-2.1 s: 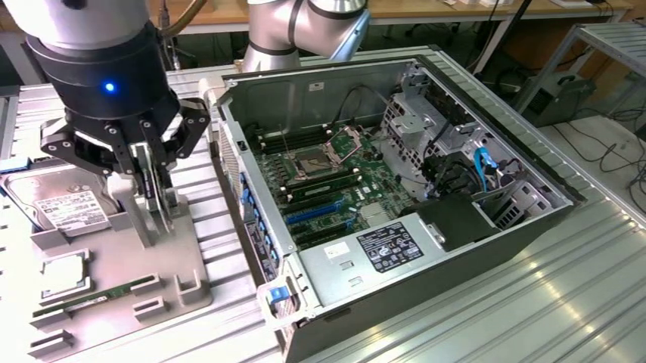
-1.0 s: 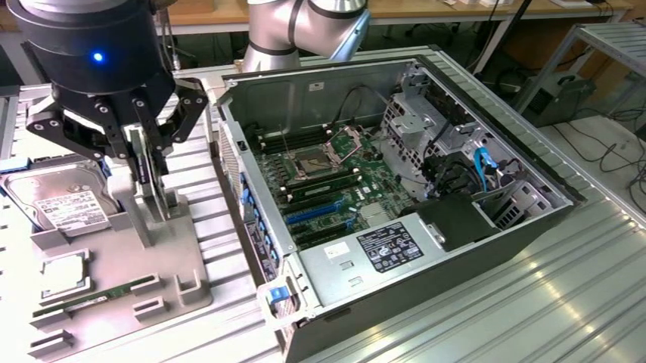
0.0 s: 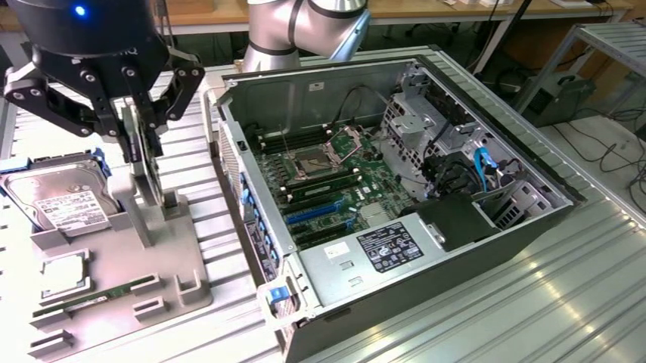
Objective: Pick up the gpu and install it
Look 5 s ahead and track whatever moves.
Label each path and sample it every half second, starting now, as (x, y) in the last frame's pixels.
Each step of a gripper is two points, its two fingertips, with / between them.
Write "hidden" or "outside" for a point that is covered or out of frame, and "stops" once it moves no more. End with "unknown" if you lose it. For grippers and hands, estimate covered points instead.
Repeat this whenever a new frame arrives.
green graphics card with black fan: (138, 151) (136, 144) (133, 136) (132, 128) (130, 121) (131, 120) (135, 120) (144, 119) (155, 117) (168, 115) (180, 113)
gripper: (155, 151)/(134, 155) (152, 144)/(132, 148) (150, 137)/(129, 141) (148, 131)/(126, 135) (146, 125)/(124, 129) (146, 125)/(124, 129) (150, 124)/(128, 128) (158, 123)/(136, 127) (169, 121)/(148, 125) (180, 119)/(159, 123) (190, 118)/(169, 122)

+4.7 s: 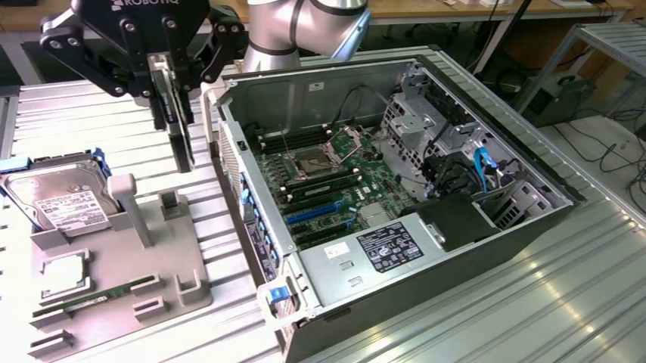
green graphics card with black fan: (174, 114) (185, 113) (195, 112) (204, 110) (212, 109) (223, 108) (232, 106) (240, 105) (250, 104) (263, 103) (275, 101)
gripper: (184, 119)/(164, 122) (193, 117)/(173, 121) (203, 116)/(184, 119) (212, 115)/(192, 118) (219, 113)/(200, 117) (226, 112)/(207, 116) (237, 111)/(219, 114) (245, 109)/(227, 113) (255, 108)/(237, 111) (266, 106)/(249, 109) (276, 104)/(260, 108)

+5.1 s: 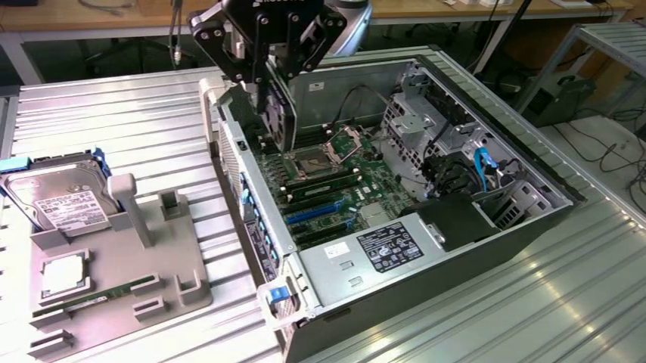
green graphics card with black fan: (278, 101) (290, 99) (300, 98) (308, 97) (314, 96) (322, 95) (330, 93) (339, 92) (347, 91) (355, 90) (361, 89)
gripper: (278, 104)/(262, 107) (289, 102)/(273, 106) (298, 101)/(282, 104) (305, 100)/(289, 103) (313, 99)/(297, 102) (319, 98)/(304, 101) (328, 96)/(313, 99) (336, 95)/(321, 98) (342, 94)/(328, 97) (350, 93)/(337, 96) (357, 92)/(343, 94)

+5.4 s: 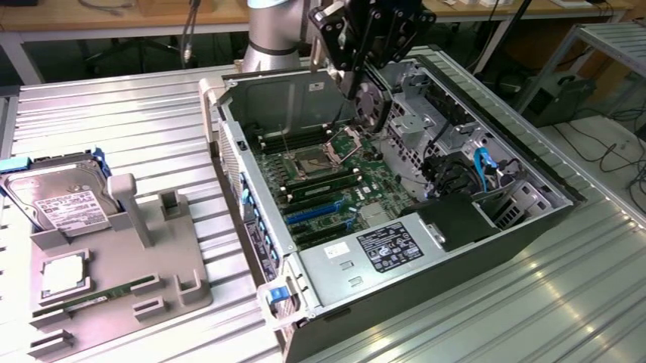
green graphics card with black fan: (366, 88) (374, 86) (381, 85) (386, 84) (391, 83) (395, 83) (394, 82) (394, 82) stops
gripper: (362, 91)/(349, 94) (371, 90)/(358, 92) (379, 89)/(366, 91) (388, 88)/(375, 90) (393, 87)/(381, 89) stops

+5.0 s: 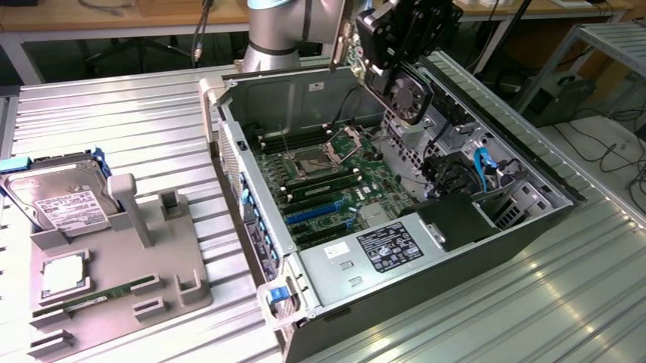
green graphics card with black fan: (390, 80) (388, 79) (386, 78) (385, 77) (384, 77) (383, 76) (381, 75) (380, 75) stops

